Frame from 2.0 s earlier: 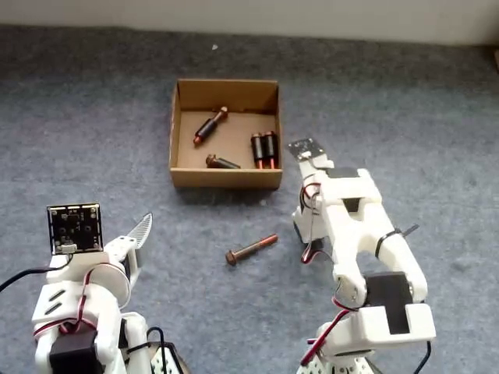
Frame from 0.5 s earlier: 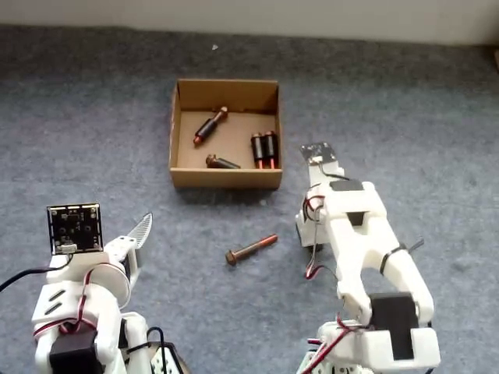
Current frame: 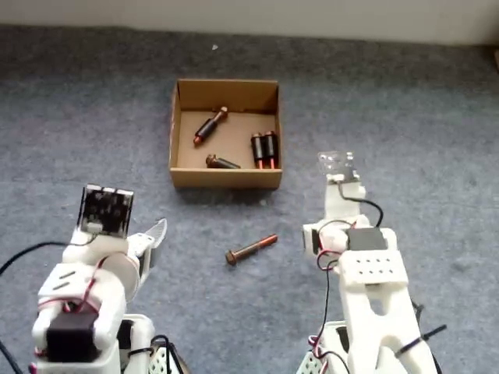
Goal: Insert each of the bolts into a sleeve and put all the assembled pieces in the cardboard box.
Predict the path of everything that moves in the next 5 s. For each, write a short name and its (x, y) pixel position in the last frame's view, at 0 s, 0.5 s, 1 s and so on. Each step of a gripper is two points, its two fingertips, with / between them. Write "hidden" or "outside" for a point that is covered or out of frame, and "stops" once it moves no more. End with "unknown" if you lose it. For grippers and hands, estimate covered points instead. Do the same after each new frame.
left gripper: (117, 217)/(165, 219) (204, 220)/(246, 249) (237, 221)/(269, 255) (250, 228)/(277, 259) (259, 232)/(274, 250) (258, 225)/(278, 247) (251, 230)/(272, 253) (251, 235)/(268, 254) (256, 237)/(267, 249) (261, 238)/(267, 247) (262, 218)/(269, 226)
right gripper: (328, 241)/(343, 240) (373, 238)/(388, 241) (379, 239)/(394, 243) stops

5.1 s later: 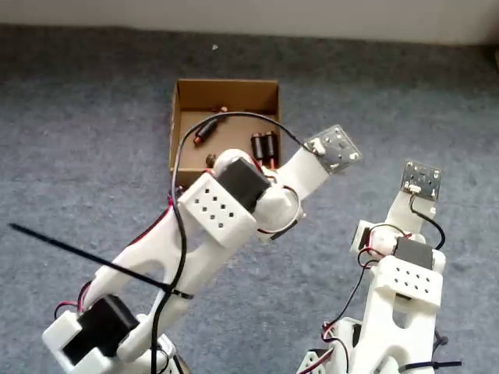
copper-coloured bolt: hidden hidden (242, 239) (243, 245) (243, 245) (242, 239) (225, 207) (185, 221) (145, 236) (165, 241) (209, 242)
left gripper: (262, 213)/(269, 222) (239, 211)/(251, 223) (195, 211)/(215, 232) (202, 227)/(227, 257) (212, 235)/(232, 267) (221, 239)/(226, 251) (206, 201)/(206, 213) (166, 213)/(164, 224) (126, 224)/(122, 235) (148, 228)/(144, 238) (193, 229)/(189, 240)
right gripper: (379, 240)/(394, 244) (379, 240)/(394, 244) (379, 240)/(394, 244) (379, 240)/(394, 244) (379, 240)/(394, 244) (379, 240)/(394, 244) (385, 242)/(400, 246) (387, 242)/(401, 247) stops

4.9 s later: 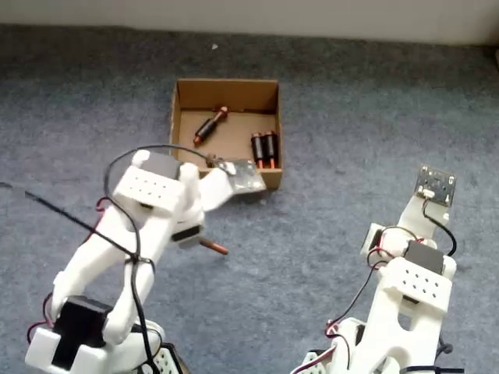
copper-coloured bolt: (203, 242) (235, 242) (246, 221) (232, 214) (232, 216) (232, 217) (232, 213) (223, 218) (198, 242) (192, 241) (188, 212)
left gripper: (186, 228)/(182, 239) (219, 231)/(215, 242) (229, 210)/(225, 221) (216, 192)/(242, 208) (208, 199)/(240, 200) (207, 213)/(246, 204) (210, 221)/(255, 207) (205, 222)/(242, 212) (191, 236)/(206, 237) (187, 232)/(201, 234) (183, 204)/(197, 207)
right gripper: (389, 244)/(403, 249) (388, 245)/(402, 251) (388, 245)/(402, 251) (388, 245)/(402, 251) (388, 245)/(402, 251) (388, 245)/(402, 251) (388, 245)/(402, 251) (388, 245)/(402, 251) (388, 245)/(402, 251) (388, 246)/(402, 251) (359, 241)/(375, 243)

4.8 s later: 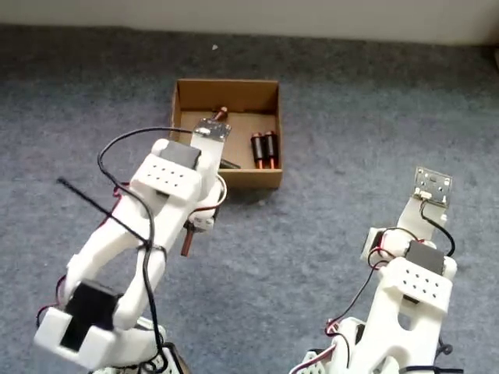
copper-coloured bolt: (190, 231) (184, 185) (179, 139) (168, 161) (197, 198) (200, 204) (203, 210) (219, 221) (239, 175) (239, 127) (236, 135)
black sleeve: hidden hidden (257, 216) (209, 230) (210, 231) (209, 233) (208, 236) (220, 226) (239, 178) (239, 128) hidden
left gripper: (186, 221)/(199, 224) (179, 178)/(194, 181) (172, 136)/(189, 139) (164, 158)/(187, 154) (189, 191)/(213, 193) (192, 198)/(214, 201) (195, 205)/(215, 210) (155, 202)/(204, 217) (113, 205)/(168, 209) (97, 222)/(150, 219) (105, 231)/(154, 227)
right gripper: (388, 246)/(402, 252) (316, 232)/(333, 229) (244, 218)/(264, 206) (196, 232)/(215, 217) (196, 233)/(216, 217) (198, 238)/(217, 219) (200, 243)/(218, 222) (210, 229)/(231, 211) (227, 176)/(249, 164) (227, 128)/(247, 120) (223, 122)/(246, 118)

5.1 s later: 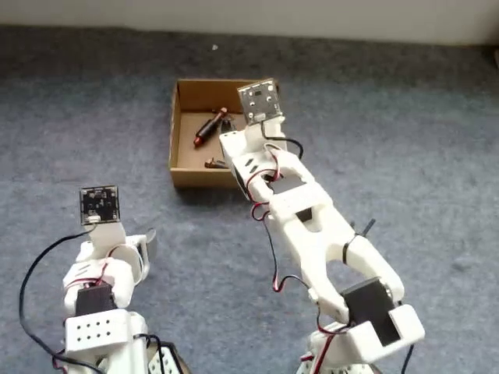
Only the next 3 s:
left gripper: (107, 232)/(154, 228) (108, 232)/(154, 228) (109, 233)/(155, 229) (118, 232)/(165, 230) (122, 231)/(169, 231) (120, 231)/(166, 230) (117, 231)/(164, 229)
right gripper: (223, 122)/(246, 118) (241, 150)/(259, 145) (263, 200)/(276, 197) (292, 222)/(301, 220) (306, 232)/(315, 230) (308, 245)/(317, 244) (309, 259)/(319, 258)

